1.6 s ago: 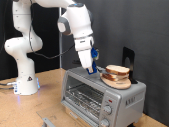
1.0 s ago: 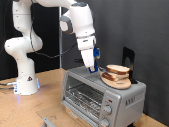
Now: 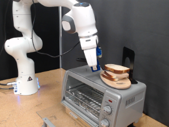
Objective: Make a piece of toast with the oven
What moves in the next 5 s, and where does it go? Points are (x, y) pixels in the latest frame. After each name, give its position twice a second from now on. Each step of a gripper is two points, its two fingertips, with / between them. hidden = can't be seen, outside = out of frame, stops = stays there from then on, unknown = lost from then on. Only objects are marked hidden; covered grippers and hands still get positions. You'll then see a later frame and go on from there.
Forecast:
slice of white bread: (117, 69) (118, 69) (118, 69) (115, 65) (110, 59) (102, 61) (87, 60) (78, 63) (68, 69) (61, 87) (61, 98)
spatula with blue grip block: (97, 66) (98, 66) (98, 67) (95, 65) (90, 60) (82, 62) (67, 62) (58, 65) (48, 70) (41, 86) (42, 96)
gripper: (95, 69)/(95, 65) (97, 69)/(97, 66) (97, 70)/(97, 67) (94, 68)/(94, 66) (89, 63)/(90, 60) (80, 66)/(81, 62) (63, 66)/(65, 62) (52, 67)/(54, 63) (45, 74)/(48, 70) (37, 90)/(41, 86) (39, 101)/(43, 96)

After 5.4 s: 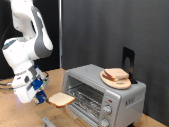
slice of white bread: (62, 100) (69, 97) (76, 97) (76, 98) (77, 97) (80, 97) (81, 97) (81, 97) (81, 96) (78, 96) (78, 96)
spatula with blue grip block: (42, 97) (50, 96) (58, 95) (57, 98) (57, 98) (60, 96) (62, 95) (62, 94) (62, 92) (57, 92) (55, 92)
gripper: (39, 101)/(42, 97) (46, 100)/(48, 95) (56, 98)/(57, 93) (55, 102)/(55, 98) (54, 101)/(53, 97) (57, 99)/(57, 95) (64, 97)/(62, 93) (64, 94)/(62, 90) (61, 94)/(59, 91) (55, 95)/(53, 92) (53, 95)/(51, 91)

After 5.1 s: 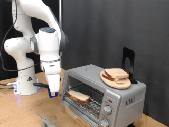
slice of white bread: (78, 96) (85, 95) stops
spatula with blue grip block: (55, 92) (62, 90) (58, 90) (53, 90) (49, 90) (48, 87) (47, 77) (52, 69) (64, 66) (81, 61) (90, 60)
gripper: (53, 95)/(52, 91) (61, 93)/(59, 89) (62, 93)/(60, 89) (53, 94)/(51, 91) (47, 93)/(46, 89) (46, 92)/(45, 88) (45, 81)/(45, 77) (47, 74)/(47, 70) (64, 70)/(63, 67) (80, 64)/(78, 62) (89, 62)/(87, 60)

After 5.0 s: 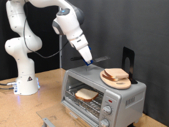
spatula with blue grip block: (90, 60) (93, 63) (93, 65) (94, 66) stops
gripper: (89, 62)/(87, 60) (91, 65)/(89, 62) (92, 67)/(88, 62) (93, 68)/(87, 66) (93, 67)/(87, 67) (93, 61)/(88, 61) (89, 58)/(84, 56) (86, 55)/(82, 54) (73, 54)/(70, 51) (57, 58)/(54, 55) (54, 60)/(52, 52)

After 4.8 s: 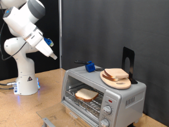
glass oven door with handle: (66, 120) (66, 120) (66, 120) (66, 120) (66, 120) (66, 120) (66, 120) (66, 120) (66, 120) (66, 120) (67, 113)
gripper: (56, 58)/(53, 54) (50, 63)/(48, 53) (50, 64)/(50, 50) (46, 69)/(48, 54) (41, 76)/(45, 61) (39, 84)/(44, 69) (34, 93)/(41, 77) (29, 106)/(37, 92) (30, 115)/(39, 101) (40, 117)/(47, 103) (47, 104)/(51, 89)

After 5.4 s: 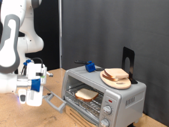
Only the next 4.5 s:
glass oven door with handle: (69, 107) (76, 99) (83, 96) stops
gripper: (51, 94)/(53, 78) (63, 86)/(64, 70) (74, 79)/(75, 64) (70, 74)/(71, 59) (64, 73)/(65, 58) (58, 76)/(61, 60) (59, 79)/(61, 62) (63, 86)/(66, 69) (67, 89)/(70, 72) (77, 100)/(82, 83)

